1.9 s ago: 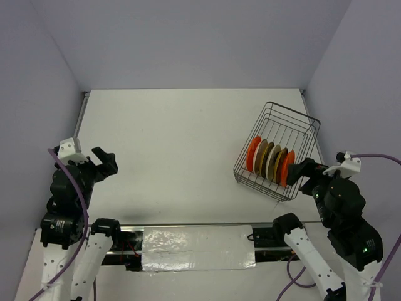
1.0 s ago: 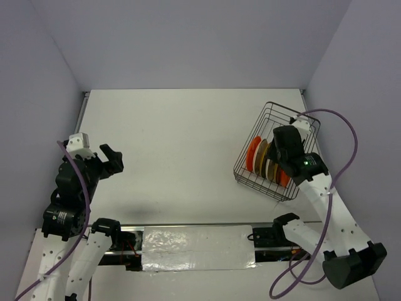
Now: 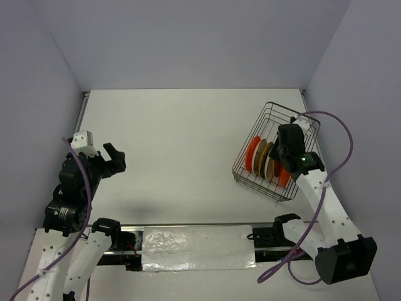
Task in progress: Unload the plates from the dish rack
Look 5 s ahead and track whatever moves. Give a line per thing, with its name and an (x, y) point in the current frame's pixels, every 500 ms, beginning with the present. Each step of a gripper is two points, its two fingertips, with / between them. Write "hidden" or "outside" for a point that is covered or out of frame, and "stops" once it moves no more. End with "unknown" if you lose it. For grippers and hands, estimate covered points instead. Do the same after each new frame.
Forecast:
yellow patterned plate: (280, 161) (243, 122) hidden (168, 140) (167, 128) stops
yellow patterned plate: (266, 160) (266, 160) (266, 160) (266, 160) (266, 160) (266, 160) (266, 160) (266, 160) (268, 143) hidden (174, 149)
robot's left gripper: (100, 157)/(123, 152) (121, 131)/(139, 121) (155, 142)/(165, 128) (156, 140)/(157, 139) (157, 125)/(158, 125) (146, 131)/(159, 119) (125, 124)/(143, 112) (123, 158)/(142, 149) (122, 152)/(141, 143) (144, 128)/(160, 119) (155, 146)/(168, 136)
robot's right gripper: (276, 151)/(276, 151) (239, 124)/(239, 124) (182, 161)/(182, 161) (165, 169)/(174, 146) (237, 132)/(260, 135) (253, 145)/(266, 150) (258, 148)/(268, 153) (265, 150)/(266, 151) (265, 137)/(265, 138) (206, 141)/(206, 141) (169, 157)/(169, 157)

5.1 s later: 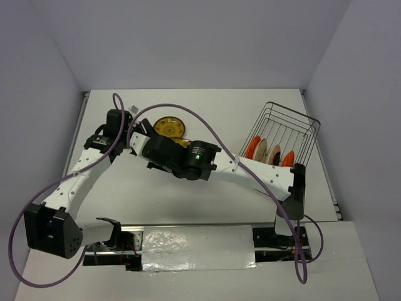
yellow patterned plate: (174, 149) (169, 140) (165, 131) stops
cream plate with dark patch: (259, 157) (259, 157) (259, 157) (259, 157) (259, 157) (252, 152) (212, 133) (181, 153) (184, 149) (198, 143) (206, 145)
robot's left gripper: (158, 149)/(167, 142) (154, 132)/(154, 132) (146, 129)/(158, 120) (136, 124)/(154, 113) (128, 153)/(148, 146) (127, 156)/(148, 150) (144, 131)/(161, 123) (158, 152)/(169, 145) (167, 143)/(167, 143) (182, 138)/(187, 135) (171, 144)/(189, 137)
robot's right gripper: (168, 156)/(168, 156) (183, 161)/(200, 143) (223, 145)/(246, 140) (258, 148)/(271, 151) (255, 147)/(260, 149) (256, 143)/(256, 143) (205, 144)/(205, 144) (173, 165)/(173, 165) (179, 173)/(194, 153) (259, 140)/(282, 144) (266, 154)/(278, 157)

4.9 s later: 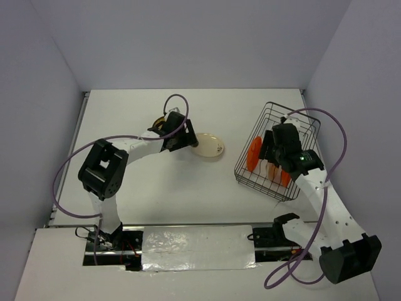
cream plate with dark patch: (274, 163) (274, 163) (276, 139) (236, 144) (204, 148) (205, 142) stops
orange plate: (254, 154) (254, 154) (254, 154) (254, 154) (254, 154) (254, 154) (254, 154) (253, 144) (251, 132) (229, 132) (187, 166)
robot's left gripper: (179, 146)/(195, 140) (148, 132)/(167, 124) (141, 137)/(161, 130) (175, 133)/(190, 124) (189, 144)/(189, 144) (192, 133)/(192, 133) (184, 134)/(200, 129) (161, 129)/(180, 124) (138, 159)/(159, 157) (113, 160)/(135, 152) (94, 165)/(116, 153)
robot's right gripper: (263, 152)/(278, 156) (269, 156)/(271, 157) (270, 133)/(270, 133) (206, 151)/(206, 151) (189, 163)/(192, 157) (238, 140)/(263, 133) (241, 141)/(265, 142) (245, 143)/(260, 147) (250, 141)/(250, 141) (204, 133)/(204, 133) (167, 179)/(179, 171)

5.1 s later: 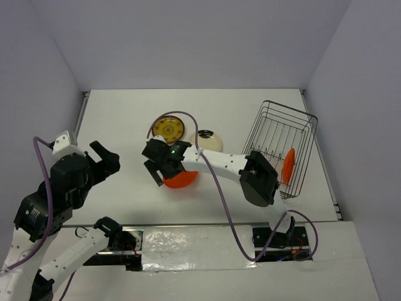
orange plate: (288, 166) (288, 166) (288, 166) (288, 166) (288, 165) (278, 154) (230, 136) (189, 167) (180, 175) stops
robot's left gripper: (95, 166)/(117, 154) (115, 171)/(138, 167) (125, 170)/(147, 168) (128, 170)/(149, 168) (128, 170)/(149, 168) (127, 170)/(149, 168) (113, 168)/(135, 163) (83, 169)/(104, 156) (84, 169)/(106, 156) (93, 165)/(116, 154) (89, 161)/(112, 150)
robot's right gripper: (163, 180)/(180, 169) (256, 145)/(276, 154) (284, 161)/(295, 167) (286, 159)/(288, 160) (285, 158)/(286, 159) (285, 147)/(285, 148) (228, 134)/(228, 134) (173, 171)/(173, 171) (160, 177)/(172, 168) (190, 162)/(213, 153) (278, 142)/(304, 147)

